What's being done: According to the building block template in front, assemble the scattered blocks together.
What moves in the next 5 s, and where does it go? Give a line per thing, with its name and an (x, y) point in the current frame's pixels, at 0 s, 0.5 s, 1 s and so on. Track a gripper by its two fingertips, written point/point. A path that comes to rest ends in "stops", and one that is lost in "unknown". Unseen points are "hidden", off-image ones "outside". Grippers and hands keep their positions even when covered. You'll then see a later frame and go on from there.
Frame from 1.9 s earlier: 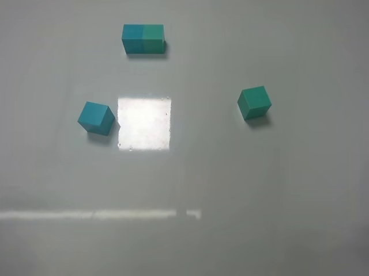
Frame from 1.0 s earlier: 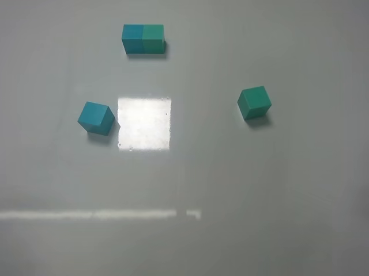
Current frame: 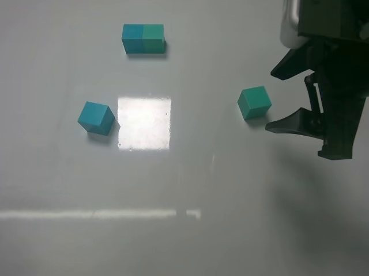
green cube: (254, 103) (254, 103) (254, 103) (254, 103) (254, 103) (254, 103) (254, 102) (228, 98) (175, 93) hidden hidden
black gripper: (266, 128)/(271, 74) (246, 109)/(236, 58) (246, 114)/(238, 67) (247, 117)/(240, 73) (247, 118)/(241, 76) (246, 119)/(243, 80) (245, 117)/(247, 89) (216, 112)/(224, 88) (159, 103)/(171, 81) (119, 115)/(131, 92) (115, 126)/(127, 103)

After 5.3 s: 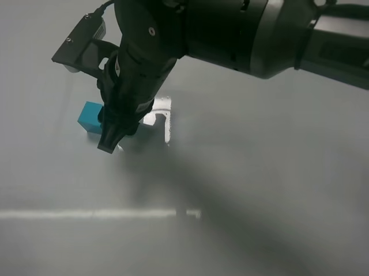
blue cube: (96, 118) (94, 118) (94, 118) (93, 118) (93, 118) (93, 118) (93, 118) (94, 118) (95, 109) (95, 87) (102, 96)
black gripper: (112, 133)/(124, 110) (109, 134)/(121, 112) (109, 134)/(120, 112) (108, 136)/(120, 110) (104, 137)/(117, 107) (95, 135)/(110, 102) (90, 132)/(106, 100) (91, 133)/(106, 104) (95, 122)/(106, 98) (101, 99)/(107, 76) (108, 109)/(113, 85)

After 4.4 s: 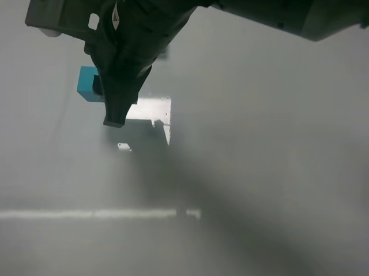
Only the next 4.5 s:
blue cube: (93, 85) (100, 94) (107, 103) (113, 107) stops
black gripper: (99, 97)/(105, 73) (106, 106)/(111, 82) (113, 115)/(118, 92) (119, 118)/(123, 95) (117, 118)/(122, 94) (119, 100)/(125, 75) (185, 54)/(195, 29) (353, 23)/(368, 0) outside outside

